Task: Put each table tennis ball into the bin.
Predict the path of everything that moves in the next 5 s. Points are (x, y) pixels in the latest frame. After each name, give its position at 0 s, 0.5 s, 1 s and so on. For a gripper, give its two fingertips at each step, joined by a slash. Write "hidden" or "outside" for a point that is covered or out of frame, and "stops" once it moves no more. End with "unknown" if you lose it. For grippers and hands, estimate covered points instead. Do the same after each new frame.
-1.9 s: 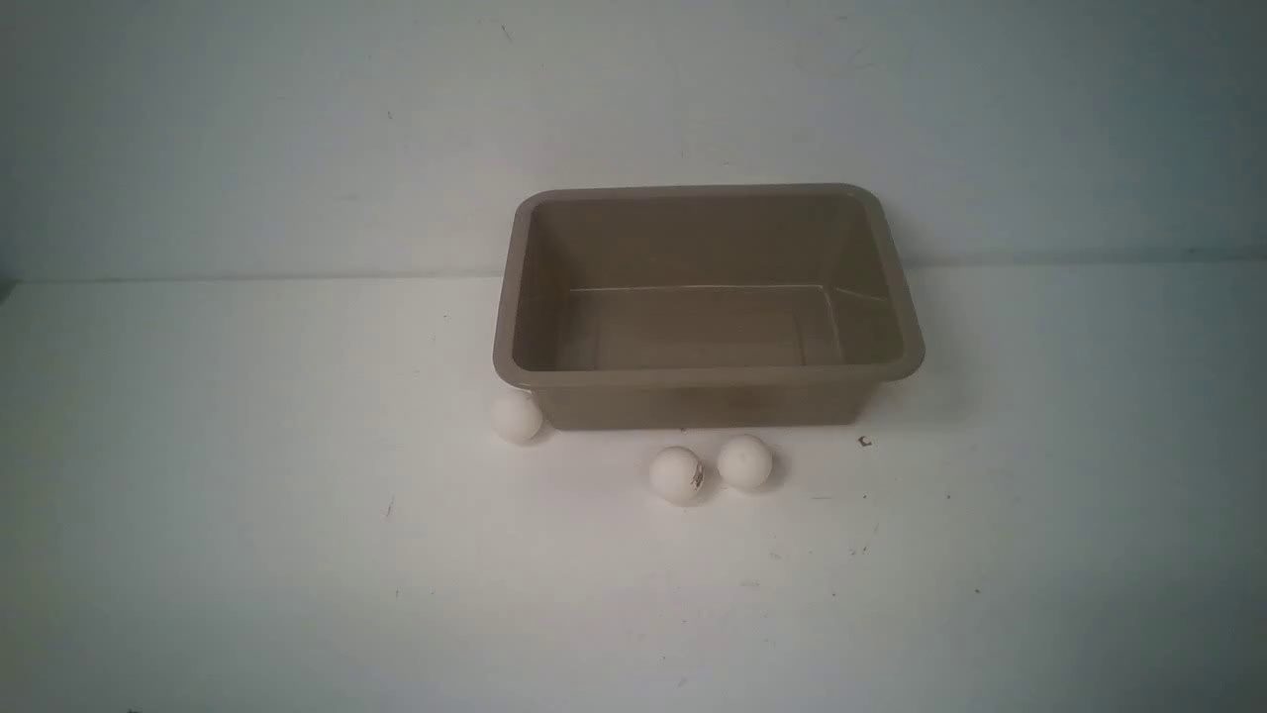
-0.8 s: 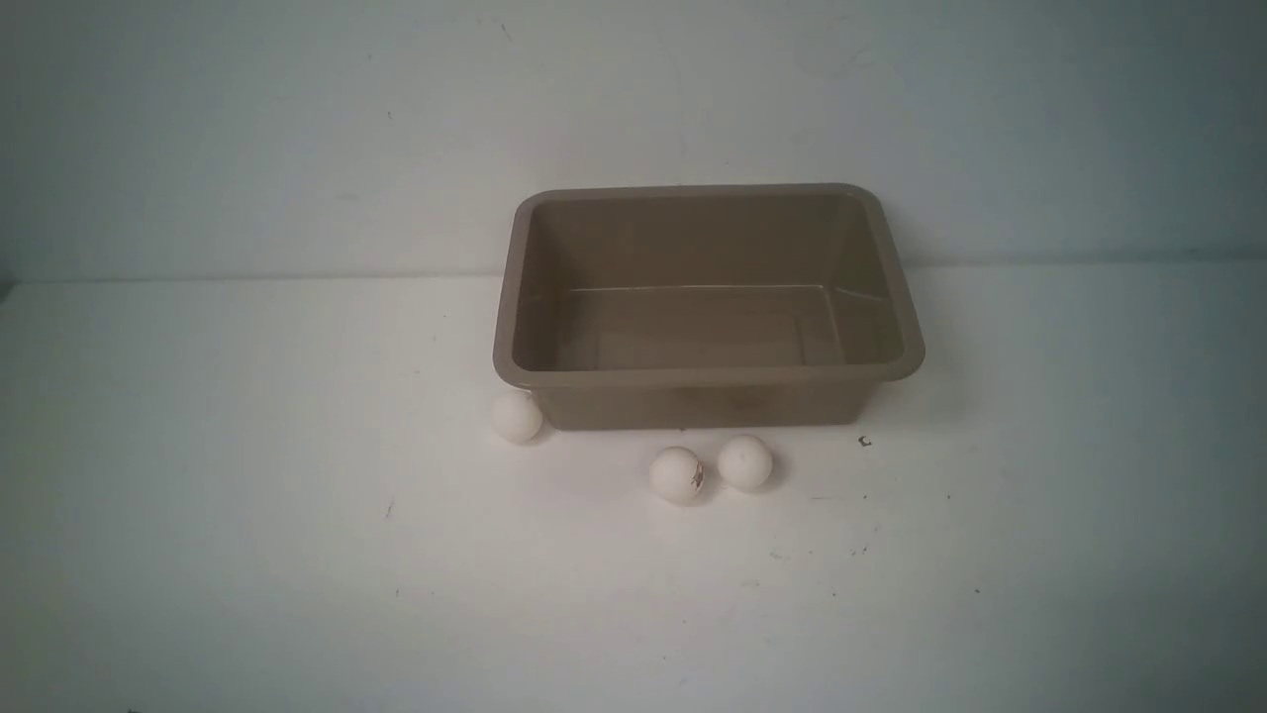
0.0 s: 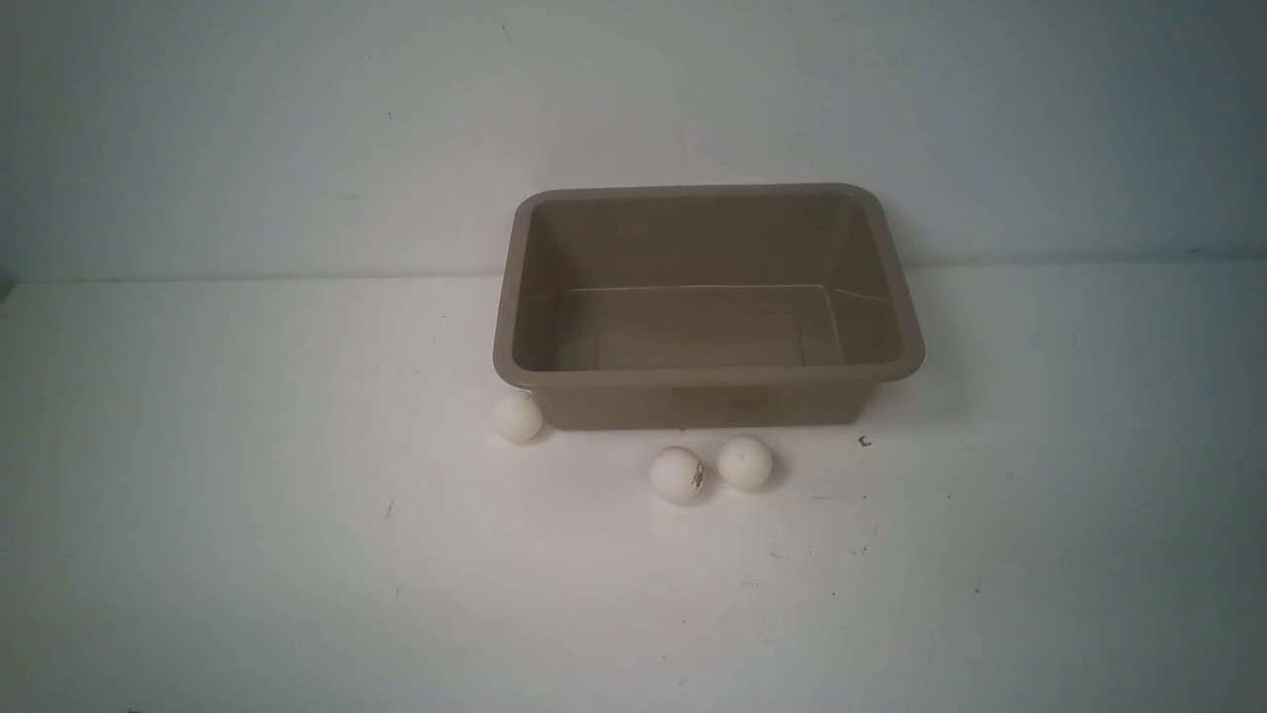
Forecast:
robot's left gripper: outside outside outside (30, 669)/(113, 643) (46, 633)/(138, 627) (95, 480)/(207, 525) (288, 398)/(359, 444) (375, 392)/(425, 439) (421, 400)/(471, 437) (466, 399)/(511, 441) (491, 379)/(535, 421)

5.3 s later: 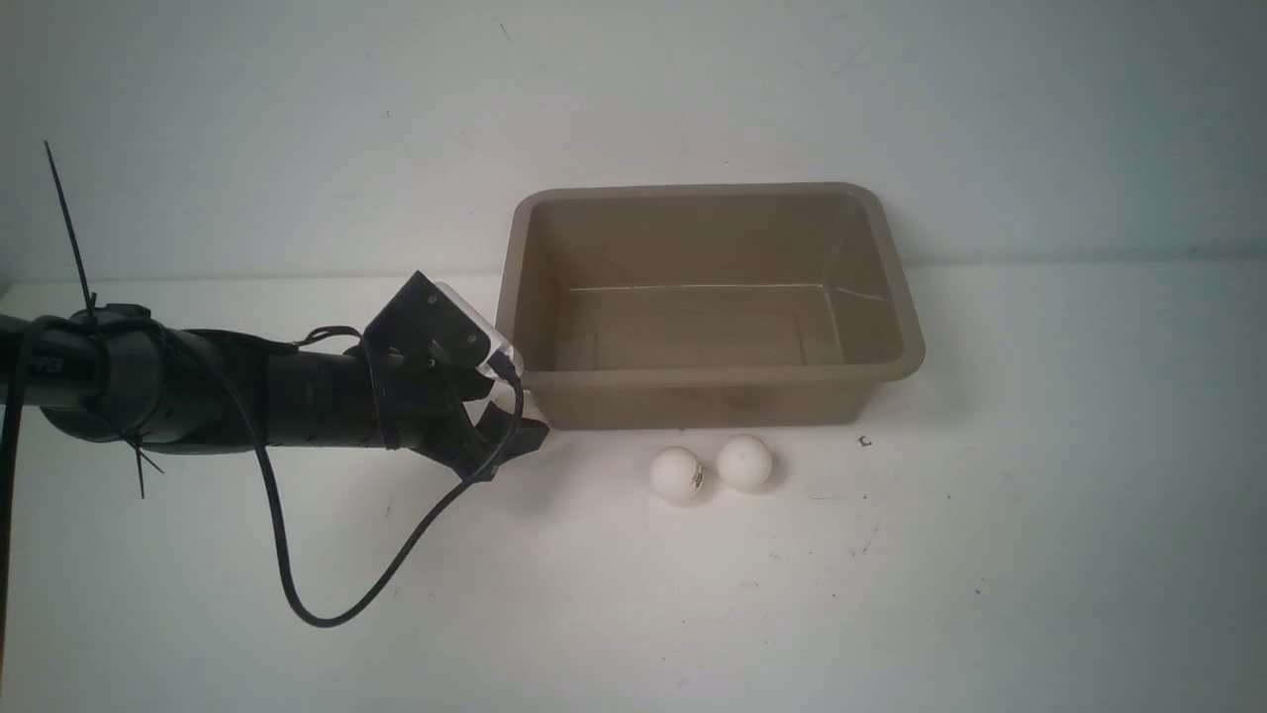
white table tennis ball: (519, 416) (517, 414) (492, 374) (465, 284) (571, 296) (677, 344) (747, 335) (810, 311) (810, 318) (811, 325) (812, 333)
robot's left gripper: (502, 390)/(545, 434) (504, 398)/(534, 432) (498, 389)/(521, 415) (438, 276)/(468, 304) (574, 280)/(596, 317) (523, 255)/(566, 282) (492, 261)/(535, 293) (571, 432)/(609, 473) (576, 479)/(631, 510) (660, 496)/(720, 519) (679, 445)/(744, 478)

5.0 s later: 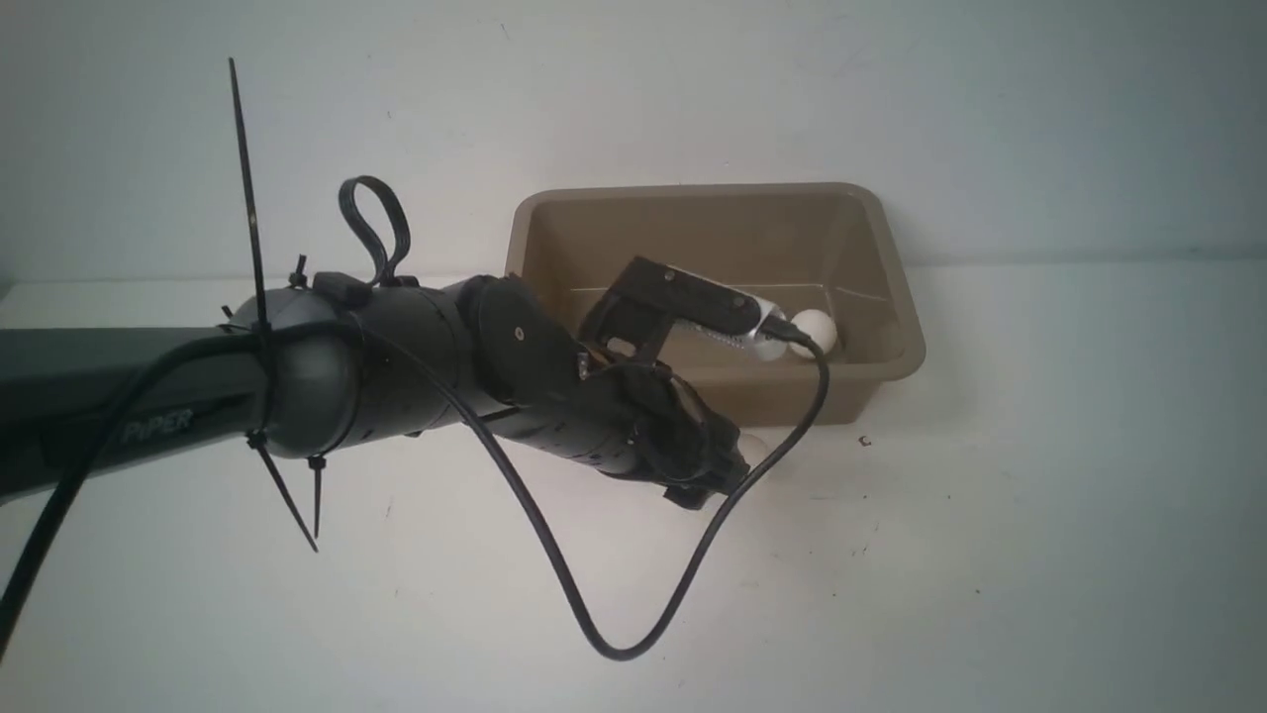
white table tennis ball: hidden hidden hidden hidden hidden (660, 288) (603, 297) (633, 347) (671, 330) (709, 312) (747, 325)
robot's left gripper: (679, 445)/(744, 478) (665, 463)/(728, 492) (659, 461)/(721, 489) (667, 468)/(708, 487) (696, 483)/(740, 504) (662, 260)/(704, 296) (603, 278)/(641, 315) (616, 239)/(669, 274) (532, 351)/(581, 393) (443, 360)/(496, 403) (510, 362)/(560, 403)
robot's right gripper: outside outside outside outside outside outside outside outside outside (1156, 536)/(1224, 490) (1019, 427)/(1066, 398)

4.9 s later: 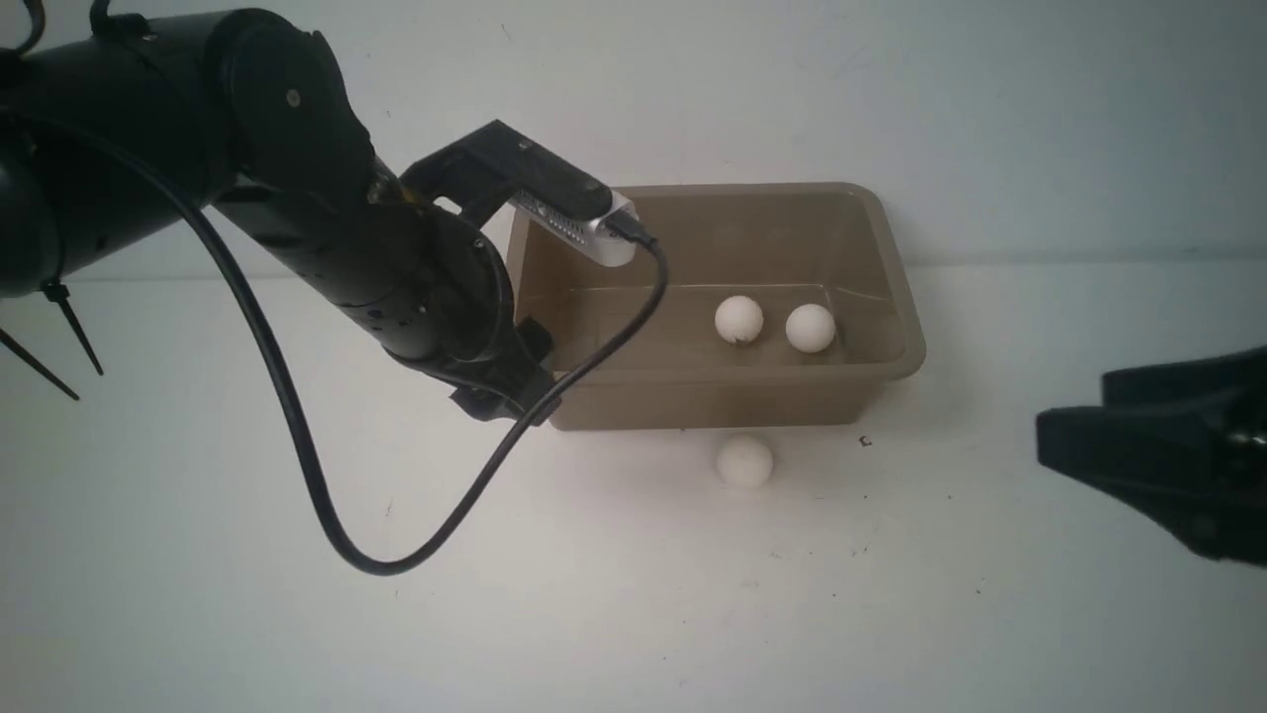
white table tennis ball: (738, 319) (756, 334) (748, 334) (729, 325) (711, 314) (703, 315) (704, 323) stops
robot's left gripper: (496, 369)/(546, 411) (520, 355)/(569, 398) (523, 350)/(571, 393) stops
robot's right gripper: (1051, 430)/(1102, 398) (925, 431)/(968, 405) (797, 434)/(866, 398) (755, 503)/(825, 475) (720, 464)/(789, 443) (715, 495)/(784, 476) (725, 489)/(794, 471) (713, 462)/(782, 446) (716, 475)/(784, 461) (706, 453)/(774, 441) (711, 466)/(769, 455)

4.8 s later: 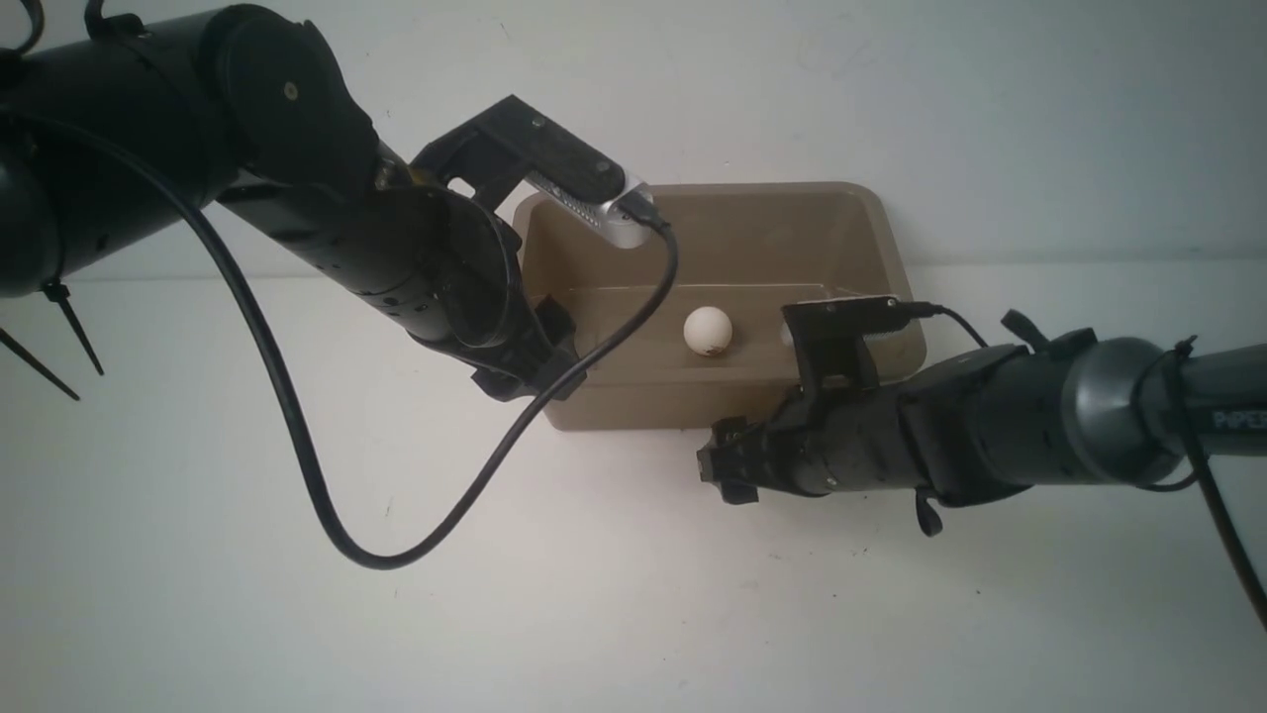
white table tennis ball: hidden hidden hidden (766, 281) (738, 257) (716, 294) (718, 360) stops
robot's right gripper: (707, 462)/(773, 450) (716, 466)/(760, 458) (720, 489)/(763, 476) (750, 418)/(796, 397) (706, 266)/(746, 251) (697, 267)/(747, 243) (931, 205)/(984, 179) (989, 323)/(1023, 283) (953, 349)/(985, 308) (937, 360)/(961, 312) (920, 366)/(941, 314)

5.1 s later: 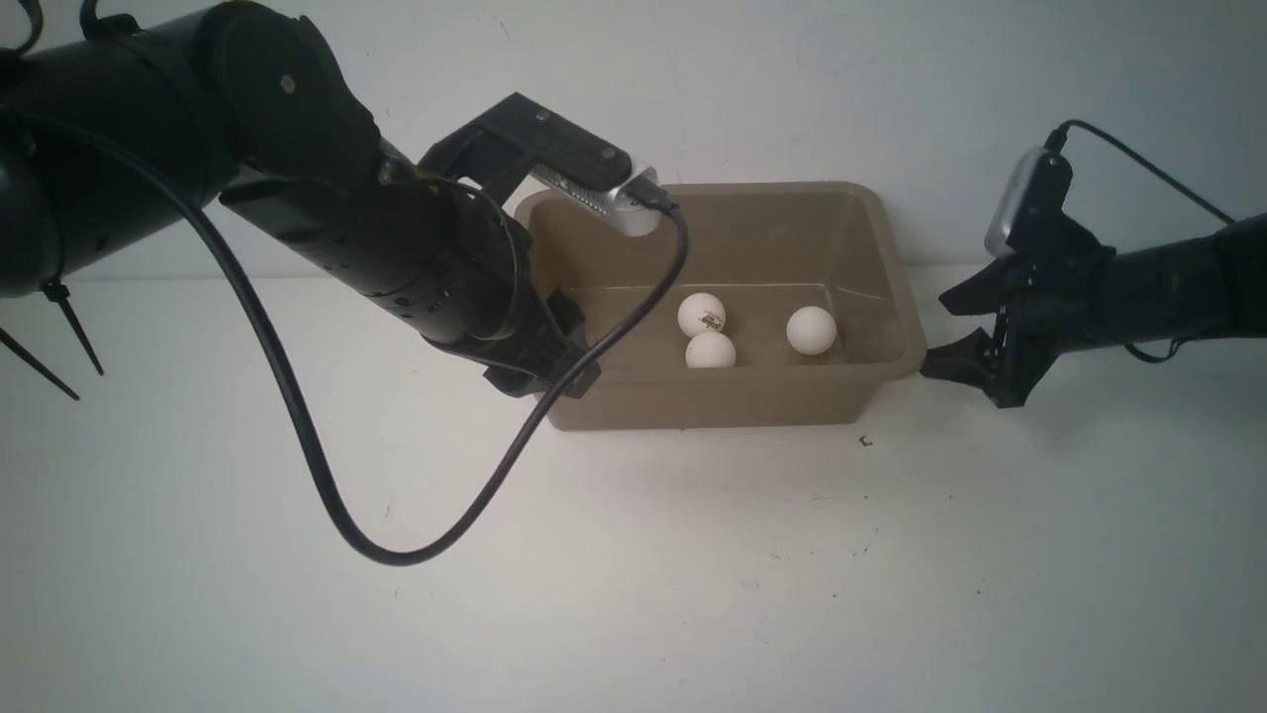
white table tennis ball: (810, 331) (810, 331) (810, 331) (810, 331) (812, 328) (814, 326) (816, 310) (815, 281) stops
white table tennis ball: (711, 355) (711, 355) (711, 355) (711, 355) (711, 355) (711, 355) (702, 353) (682, 349) (668, 342) stops
robot's right gripper: (918, 360)/(939, 309) (893, 371)/(915, 321) (883, 371)/(905, 328) (894, 356)/(911, 324) (978, 245)/(994, 207) (782, 302)/(800, 265) (917, 199)/(953, 150) (960, 242)/(998, 204) (901, 312)/(932, 270) (903, 284)/(937, 245) (883, 327)/(912, 290)

